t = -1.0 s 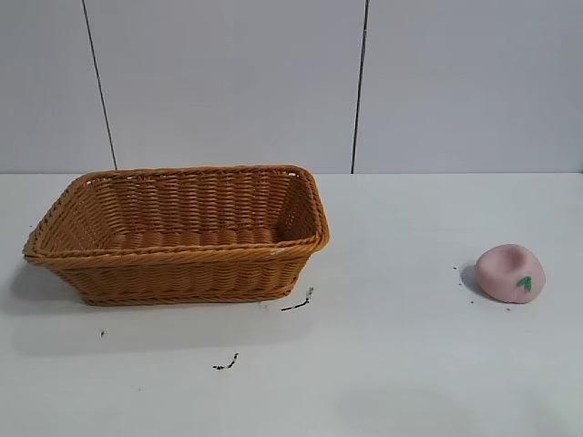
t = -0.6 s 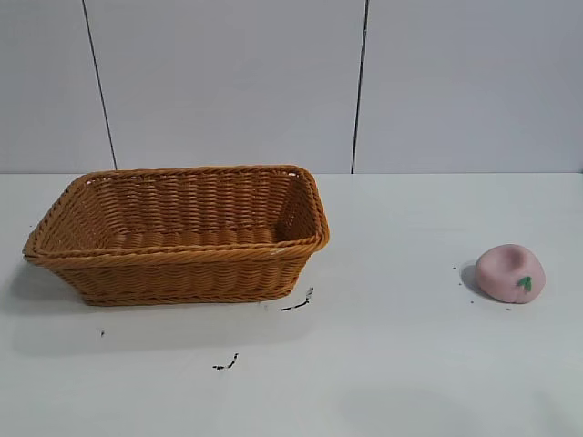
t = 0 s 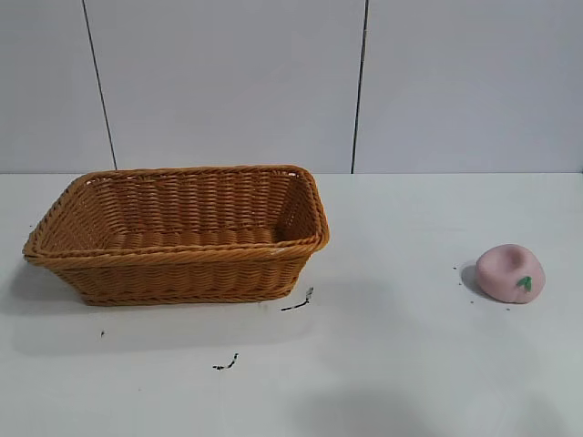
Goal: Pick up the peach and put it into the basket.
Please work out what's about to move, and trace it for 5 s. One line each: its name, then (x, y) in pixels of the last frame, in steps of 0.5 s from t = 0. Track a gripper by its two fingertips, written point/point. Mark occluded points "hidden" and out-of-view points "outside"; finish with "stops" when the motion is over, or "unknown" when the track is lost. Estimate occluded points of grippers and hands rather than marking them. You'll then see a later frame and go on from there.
pink peach: (510, 273) (510, 273) (510, 273) (511, 273) (517, 246) (494, 161) (420, 53) (217, 109) (191, 227) (192, 235) (193, 239)
black gripper: outside outside (482, 209)/(574, 208) (474, 272)/(549, 269) (498, 250)/(541, 240) (484, 162)/(515, 148) (410, 53)/(440, 35) (208, 112)/(237, 91) (182, 225)/(208, 208) (168, 158)/(230, 144) (244, 100)/(322, 93)

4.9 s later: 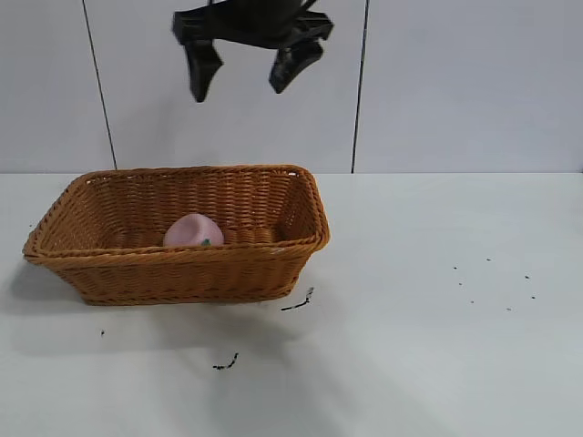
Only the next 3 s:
black gripper: (199, 102)/(278, 93) (389, 93)/(462, 92) (465, 65)/(545, 67) outside outside outside outside

